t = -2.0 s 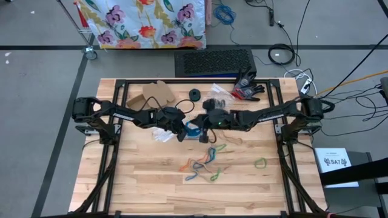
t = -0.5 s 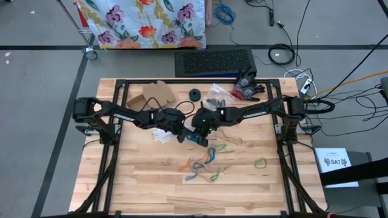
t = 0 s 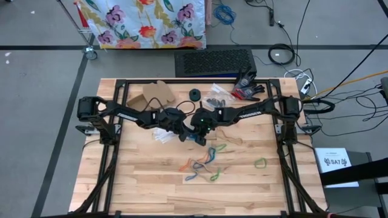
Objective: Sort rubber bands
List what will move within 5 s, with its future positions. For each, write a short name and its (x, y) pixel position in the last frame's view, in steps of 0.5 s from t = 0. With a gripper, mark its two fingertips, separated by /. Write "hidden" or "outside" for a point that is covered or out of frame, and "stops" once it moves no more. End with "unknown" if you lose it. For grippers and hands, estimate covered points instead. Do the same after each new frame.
robot's right gripper: (192, 133)/(192, 133) (190, 131)/(190, 131) (190, 132)/(190, 130) (198, 127)/(199, 125) (199, 119)/(199, 118) (191, 129)/(191, 129) (192, 133)/(192, 133) (192, 139)/(192, 139) (191, 136)/(191, 136) (190, 131)/(190, 131) (194, 129)/(194, 129)

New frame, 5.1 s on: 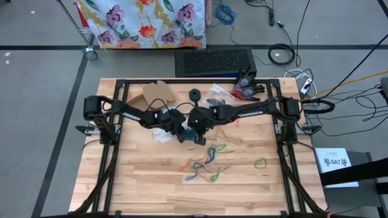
thick blue rubber band: (190, 134) (190, 133) (190, 132) (190, 131) (190, 130) (189, 128) (188, 129) stops
robot's left gripper: (188, 133)/(188, 133) (188, 133)/(188, 133) (188, 134)/(188, 134) (188, 135)/(188, 135) (190, 132)/(190, 132) (191, 124)/(191, 124) (189, 132)/(189, 132) (187, 130)/(187, 130) (186, 124)/(186, 124) (186, 125)/(186, 125) (181, 125)/(181, 125)
robot's right gripper: (193, 131)/(193, 131) (192, 143)/(192, 143) (192, 141)/(191, 139) (192, 139)/(191, 136) (197, 140)/(197, 140) (197, 137)/(197, 137) (195, 138)/(195, 138) (193, 133)/(193, 133) (192, 133)/(192, 133) (192, 132)/(192, 130) (195, 132)/(195, 125)

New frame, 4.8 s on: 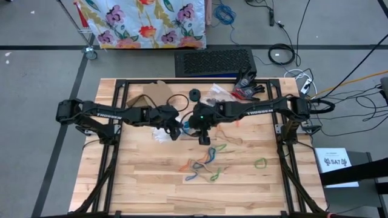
thick blue rubber band: (206, 158) (206, 158) (206, 158) (206, 158) (206, 158) (201, 146) (197, 134) (193, 125) (188, 124) (185, 122) (183, 115)
robot's right gripper: (192, 133)/(191, 127) (202, 131)/(202, 125) (216, 147)/(216, 143) (211, 150)/(211, 143) (211, 149)/(211, 142) (210, 144)/(210, 143) (203, 131)/(203, 131) (189, 107)/(189, 107) (181, 109)/(181, 109) (188, 108)/(188, 108) (181, 106)/(181, 106)

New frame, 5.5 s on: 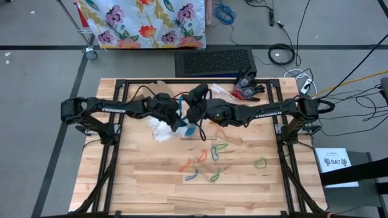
thick blue rubber band: (182, 110) (183, 108) (184, 108) (184, 112) (185, 121) (189, 126) stops
robot's right gripper: (183, 95)/(183, 95) (189, 100)/(189, 100) (186, 94)/(186, 94) (187, 100)/(187, 100) (187, 116)/(187, 116) (191, 125)/(191, 125) (195, 135)/(195, 135) (199, 124)/(199, 124) (188, 124)/(188, 124) (189, 127)/(190, 124) (188, 121)/(189, 116)

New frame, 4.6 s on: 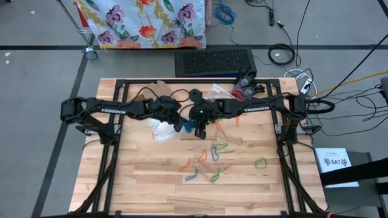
thin blue rubber band: (215, 154) (215, 154) (215, 154) (215, 154) (215, 154) (215, 154) (215, 154) (215, 154) (215, 154) hidden (192, 123)
robot's right gripper: (190, 127)/(191, 122) (190, 119)/(191, 115) (193, 123)/(193, 121) (193, 123)/(193, 120) (192, 122)/(192, 120) (195, 121)/(195, 115) (209, 133)/(209, 127) (213, 147)/(213, 142) (212, 150)/(212, 145) (208, 141)/(208, 141) (192, 118)/(192, 118)

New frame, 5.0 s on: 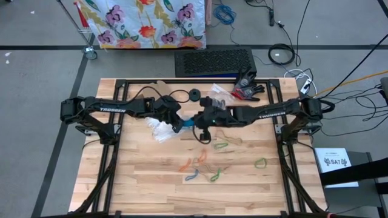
thick blue rubber band: (187, 123) (188, 122) (188, 122) (188, 122) (188, 122) (188, 122) (188, 122) (187, 122) (186, 123) (186, 126) (186, 131)
thick blue rubber band: (188, 122) (188, 122) (188, 121) (188, 121) (188, 122) (188, 121) (188, 121) (188, 121) (187, 123) (186, 125) (186, 130)
thin blue rubber band: (192, 123) (188, 124) (185, 124) (186, 124) (188, 124) (188, 123) (188, 122) (187, 122) (186, 123) (186, 125) (186, 129)
robot's left gripper: (183, 121)/(183, 121) (185, 120)/(185, 120) (184, 117)/(184, 117) (184, 118)/(184, 118) (185, 117)/(185, 117) (184, 118)/(184, 118) (182, 119)/(182, 119) (182, 120)/(182, 120) (182, 122)/(182, 122) (181, 124)/(181, 124) (181, 130)/(181, 130)
robot's right gripper: (192, 118)/(192, 118) (188, 119)/(188, 119) (183, 119)/(183, 119) (190, 120)/(190, 120) (191, 123)/(191, 123) (189, 119)/(189, 116) (191, 127)/(191, 123) (192, 162)/(191, 158) (192, 176)/(191, 172) (191, 172)/(190, 169) (193, 177)/(192, 174)

